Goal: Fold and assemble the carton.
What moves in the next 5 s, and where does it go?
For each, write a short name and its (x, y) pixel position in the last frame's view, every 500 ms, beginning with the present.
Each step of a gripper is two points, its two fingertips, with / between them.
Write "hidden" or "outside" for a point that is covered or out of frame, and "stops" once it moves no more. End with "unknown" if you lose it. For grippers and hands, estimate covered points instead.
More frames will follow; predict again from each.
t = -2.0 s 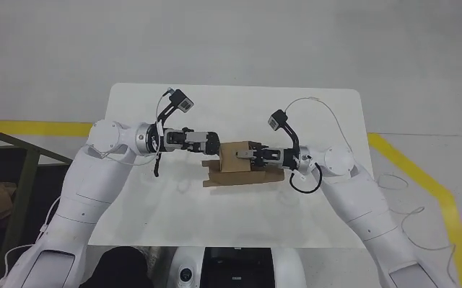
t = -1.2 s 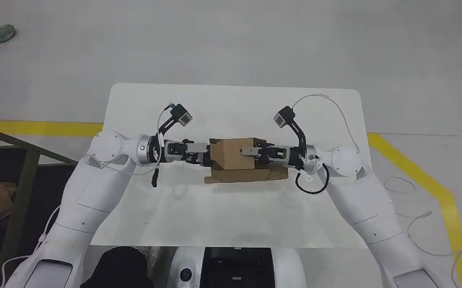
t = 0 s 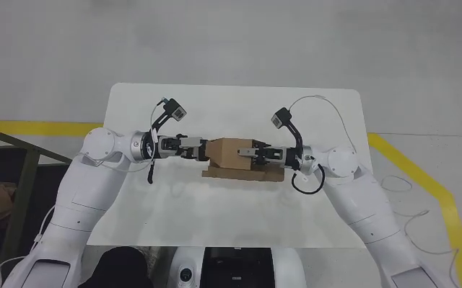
brown cardboard carton: (240, 160) (235, 163) (229, 170) (226, 172) (220, 176) (219, 175) (217, 177) (224, 172) (230, 166) (240, 156) (241, 152)
robot's left gripper: (212, 151)/(201, 142) (210, 148)/(201, 139) (210, 147)/(201, 138) (207, 144)/(198, 136) (210, 143)/(201, 137) (206, 139)/(197, 133) (215, 143)/(206, 137) (217, 147)/(206, 139) (210, 146)/(200, 140) (217, 156)/(207, 149) (215, 154)/(206, 147)
robot's right gripper: (237, 151)/(237, 152) (232, 157)/(232, 157) (227, 164)/(227, 164) (223, 169)/(223, 169) (217, 176)/(217, 176) (216, 176)/(216, 176) (213, 177)/(213, 177) (215, 174)/(215, 175) (227, 162)/(227, 162) (238, 150)/(238, 150) (238, 145)/(238, 145)

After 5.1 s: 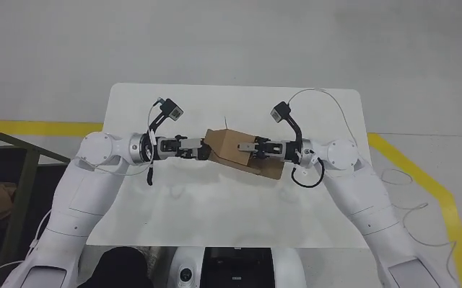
robot's left gripper: (210, 150)/(201, 143) (202, 145)/(191, 138) (199, 143)/(191, 135) (206, 146)/(197, 138) (212, 150)/(202, 143) (215, 158)/(206, 149) (220, 163)/(211, 155) (225, 167)/(216, 157) (228, 162)/(222, 152) (219, 151)/(215, 139) (220, 153)/(216, 142)
robot's right gripper: (237, 147)/(237, 147) (236, 149)/(236, 149) (235, 150)/(235, 150) (230, 152)/(230, 152) (231, 146)/(231, 146) (234, 140)/(234, 140) (238, 138)/(238, 138) (239, 136)/(239, 136) (238, 137)/(238, 137) (233, 142)/(233, 142) (232, 141)/(232, 142)

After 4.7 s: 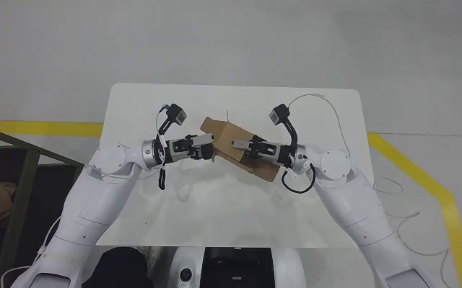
brown cardboard carton: (238, 147) (241, 143) (241, 141) (242, 138) (242, 138) (242, 141) (246, 148) (252, 160) (249, 164) (244, 163) (242, 163)
robot's left gripper: (217, 149)/(212, 137) (220, 156)/(215, 145) (221, 162)/(215, 150) (227, 158)/(220, 147) (223, 152)/(216, 141) (221, 149)/(214, 138) (213, 148)/(206, 138) (196, 153)/(190, 142) (209, 162)/(201, 153) (220, 160)/(209, 152) (220, 156)/(207, 148)
robot's right gripper: (232, 143)/(232, 143) (236, 138)/(236, 138) (238, 136)/(238, 136) (233, 139)/(233, 139) (232, 142)/(232, 142) (229, 144)/(229, 144) (238, 142)/(238, 142) (245, 160)/(245, 161) (243, 163)/(243, 163) (236, 165)/(236, 166) (235, 168)/(235, 168)

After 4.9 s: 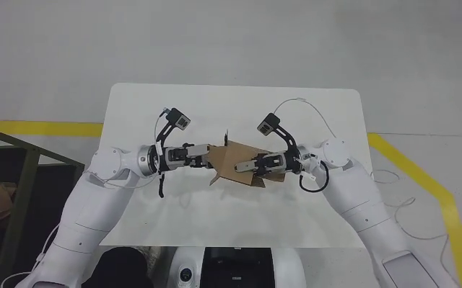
brown cardboard carton: (243, 163) (242, 165) (242, 166) (242, 166) (244, 162) (253, 151) (251, 149) (245, 157) (239, 164) (236, 165) (238, 171)
robot's left gripper: (221, 157)/(208, 149) (214, 153)/(201, 144) (224, 154)/(210, 146) (226, 155)/(212, 146) (217, 150)/(206, 142) (216, 157)/(203, 148) (219, 157)/(207, 149) (211, 152)/(199, 145) (212, 150)/(198, 143) (217, 150)/(203, 143) (207, 145)/(195, 138)
robot's right gripper: (235, 169)/(235, 169) (235, 166)/(235, 166) (234, 165)/(234, 165) (236, 165)/(235, 165) (237, 163)/(237, 163) (244, 147)/(244, 147) (239, 145)/(239, 145) (234, 157)/(234, 157) (227, 168)/(227, 168) (225, 166)/(225, 166) (230, 174)/(230, 174)

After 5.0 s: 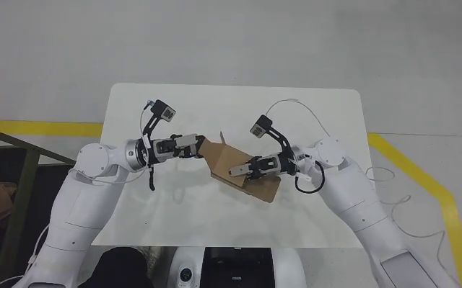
brown cardboard carton: (239, 170) (231, 193) (229, 197) (230, 194) (232, 186) (234, 179) (236, 175) (240, 178) (243, 181) (242, 183) (240, 183)
robot's left gripper: (209, 146)/(196, 138) (202, 141)/(189, 134) (213, 144)/(198, 136) (215, 148)/(197, 138) (216, 150)/(196, 140) (219, 153)/(200, 143) (221, 154)/(203, 144) (208, 154)/(199, 154) (209, 171)/(205, 178) (203, 172)/(208, 179) (198, 172)/(207, 176)
robot's right gripper: (229, 173)/(229, 173) (225, 203)/(225, 203) (219, 212)/(219, 212) (225, 196)/(225, 196) (225, 191)/(225, 191) (227, 182)/(227, 182) (229, 178)/(229, 178) (233, 180)/(233, 180) (236, 185)/(235, 185) (234, 187)/(234, 187) (232, 189)/(232, 189)

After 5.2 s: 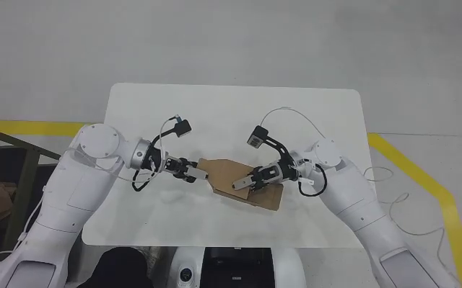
brown cardboard carton: (240, 183) (241, 179) (240, 179) (237, 177) (234, 178) (234, 180) (235, 178) (235, 175) (232, 176) (227, 180) (227, 179)
robot's left gripper: (198, 174)/(207, 177) (199, 182)/(207, 182) (196, 176)/(205, 175) (196, 166)/(203, 163) (197, 166)/(201, 164) (193, 168)/(201, 166) (195, 173)/(202, 168) (194, 170)/(197, 170) (195, 177)/(201, 174) (200, 176)/(206, 173) (202, 175)/(208, 172)

